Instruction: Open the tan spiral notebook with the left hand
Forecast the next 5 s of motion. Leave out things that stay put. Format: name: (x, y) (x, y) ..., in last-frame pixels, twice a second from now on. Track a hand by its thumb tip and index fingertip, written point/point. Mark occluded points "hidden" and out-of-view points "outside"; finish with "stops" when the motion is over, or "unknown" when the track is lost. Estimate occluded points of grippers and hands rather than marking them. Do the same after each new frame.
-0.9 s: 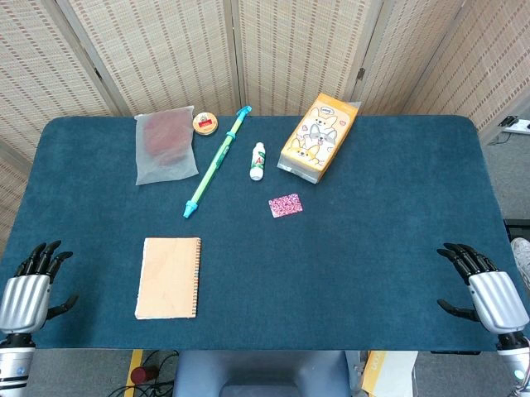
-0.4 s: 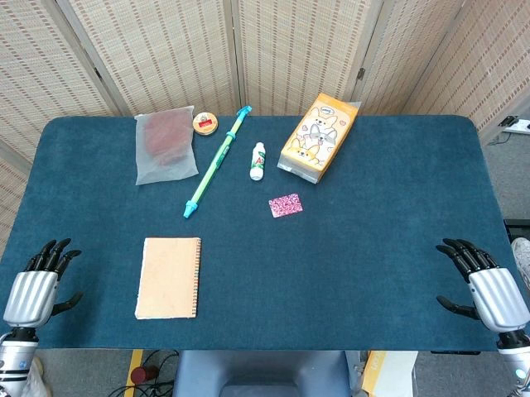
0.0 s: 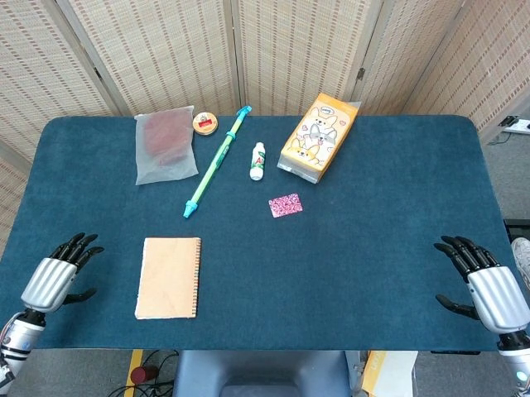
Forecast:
tan spiral notebook: (168, 278) (168, 278) (168, 278) (168, 278) (173, 277) (183, 273) (190, 269) (197, 267) (190, 272) (162, 279) (168, 284)
left robot hand: (96, 290)/(104, 249) (123, 292)/(143, 255) (132, 288)/(154, 255) (134, 287)/(157, 255) (142, 289)/(166, 258) (152, 285)/(171, 258) (161, 280)/(178, 259) (173, 275)/(192, 262) (176, 275)/(186, 274) (168, 282)/(175, 282) (199, 294)/(213, 288)
right robot hand: (436, 295)/(434, 245) (437, 298)/(435, 246) (437, 299)/(436, 247) (438, 299)/(436, 248) (437, 299)/(437, 247) (438, 298)/(438, 247) (439, 298)/(440, 246) (442, 298)/(443, 246) (444, 299)/(446, 247) (441, 301)/(444, 249) (447, 305)/(451, 252)

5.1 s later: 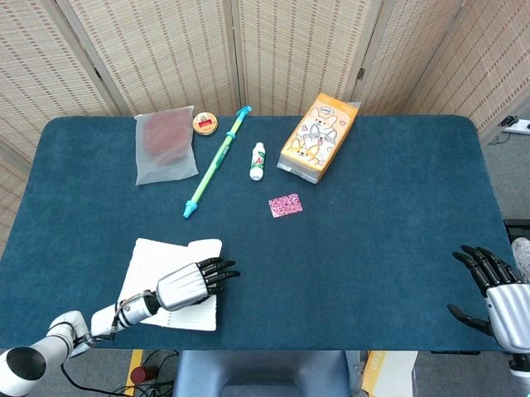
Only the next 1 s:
left robot hand: (208, 296)/(223, 289) (226, 278)/(248, 249) (141, 251)/(148, 217)

